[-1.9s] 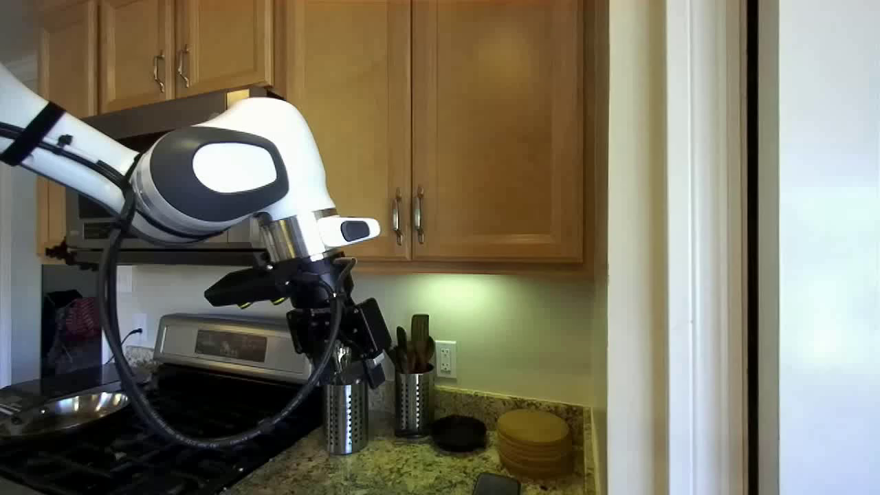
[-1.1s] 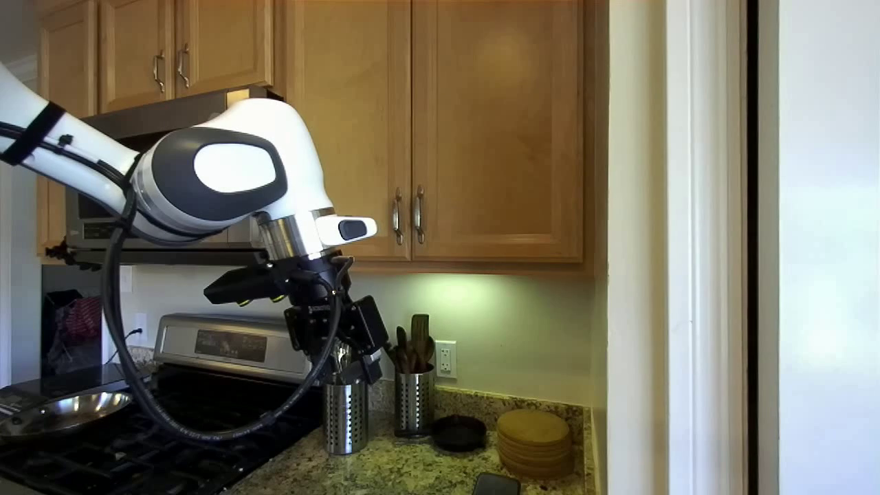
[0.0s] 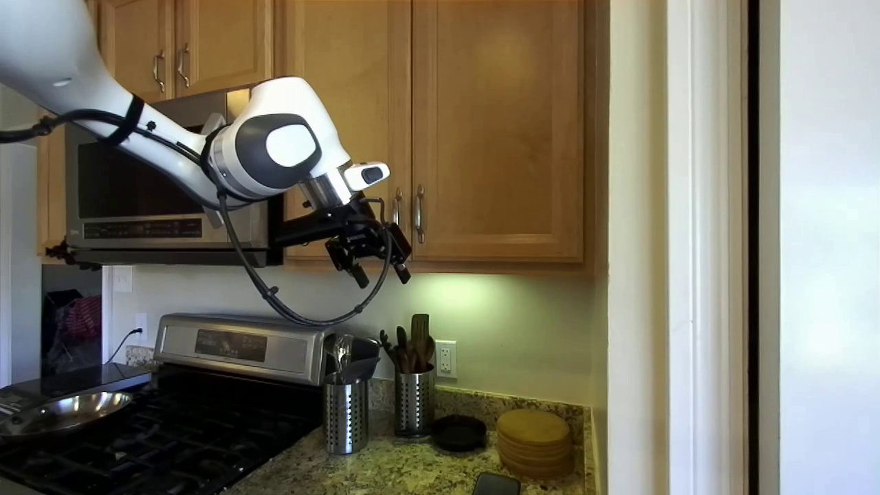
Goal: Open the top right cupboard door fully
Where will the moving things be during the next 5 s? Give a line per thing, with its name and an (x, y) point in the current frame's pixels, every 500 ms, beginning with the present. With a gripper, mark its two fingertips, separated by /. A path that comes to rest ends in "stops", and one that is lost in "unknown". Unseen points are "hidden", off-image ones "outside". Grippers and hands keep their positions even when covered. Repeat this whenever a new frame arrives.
gripper: (405, 281)/(367, 286) (406, 279)/(369, 284) (410, 241)/(374, 249) (422, 227)/(388, 236) (433, 225)/(406, 232) (425, 220)/(415, 221) (421, 220)/(416, 220) (421, 220)/(415, 220) (416, 217)/(410, 218) (417, 214)/(412, 216) (427, 209)/(424, 211)

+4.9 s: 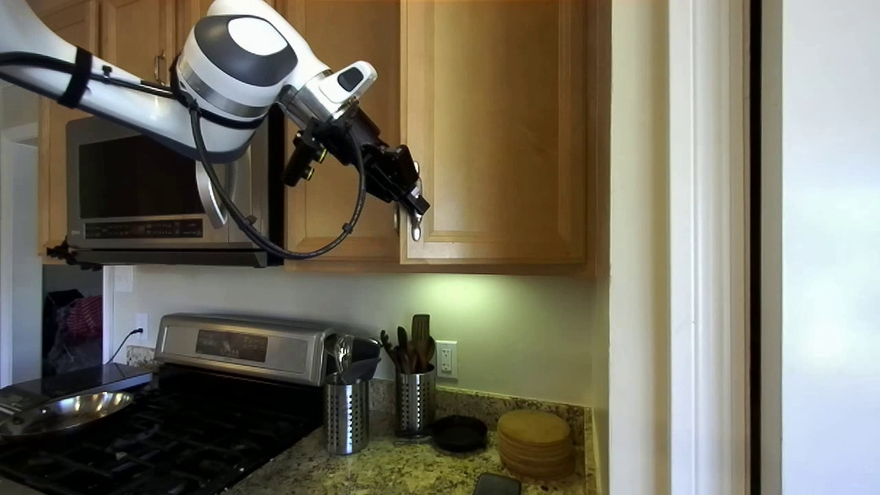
wooden cupboard door with metal handle: (494, 129) (494, 129) (494, 129) (494, 130) (495, 130) (495, 131) (500, 131) (501, 131) (505, 131) (511, 131) (517, 132)
gripper: (426, 210)/(422, 213) (434, 204)/(423, 211) (444, 196)/(422, 212) (445, 195)/(422, 212) (444, 196)/(420, 212) (451, 194)/(425, 210) (463, 191)/(435, 208) (466, 191)/(438, 206) (480, 193)/(447, 205) (490, 185)/(452, 195) (466, 123)/(429, 144)

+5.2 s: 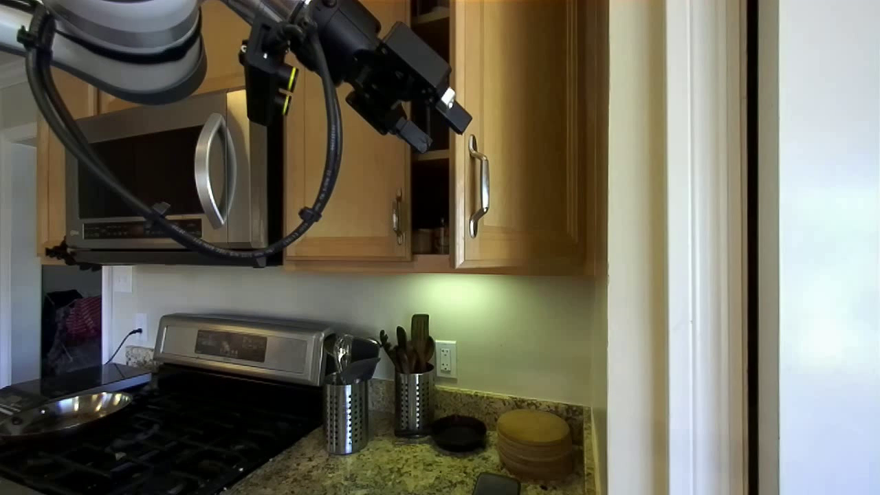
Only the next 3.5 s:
wooden cupboard door with metal handle: (520, 132) (520, 132) (520, 132) (520, 132) (521, 132) (529, 132) (555, 132) (590, 133)
gripper: (466, 125)/(429, 146) (435, 105)/(398, 125) (393, 103)/(368, 113) (392, 144)/(385, 146) (425, 185)/(422, 185) (468, 200)/(466, 201) (516, 204)/(513, 205) (467, 215)/(453, 218)

